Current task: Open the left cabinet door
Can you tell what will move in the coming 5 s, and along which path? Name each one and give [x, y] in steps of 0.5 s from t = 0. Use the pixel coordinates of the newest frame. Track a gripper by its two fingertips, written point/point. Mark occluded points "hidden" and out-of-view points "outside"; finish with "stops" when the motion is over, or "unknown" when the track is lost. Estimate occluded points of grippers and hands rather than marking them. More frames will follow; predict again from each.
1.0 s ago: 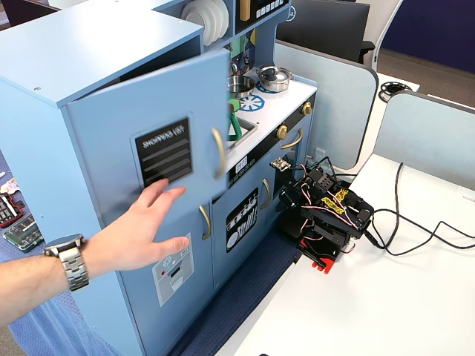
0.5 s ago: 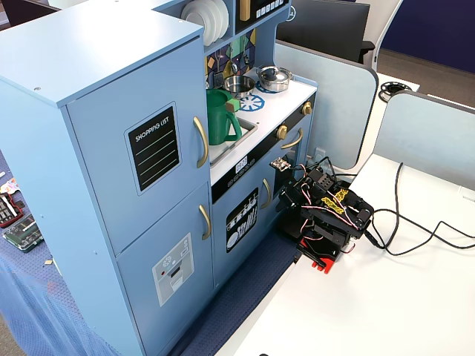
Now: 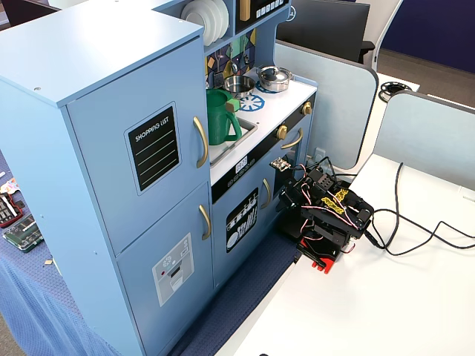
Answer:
black robot gripper: [277, 210]/[279, 212] [275, 210]/[278, 212] [275, 210]/[277, 212] [271, 208]/[273, 211] [264, 206]/[267, 208] [258, 203]/[260, 206] [251, 195]/[253, 198] [244, 185]/[245, 188] [235, 166]/[235, 175] [220, 143]/[218, 160] [199, 144]/[200, 162]

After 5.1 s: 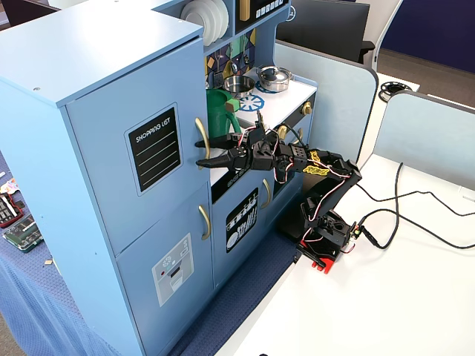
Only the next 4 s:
blue cabinet door with shopping list: [149, 144] [162, 152] [165, 155] [166, 156] [167, 156] [177, 171] stops
black robot gripper: [195, 145]/[196, 163] [214, 163]/[221, 184] [247, 150]/[251, 169] [250, 144]/[251, 163] [232, 151]/[231, 171] [243, 185]/[250, 206] [230, 159]/[232, 177] [258, 200]/[261, 207] [277, 209]/[279, 212]

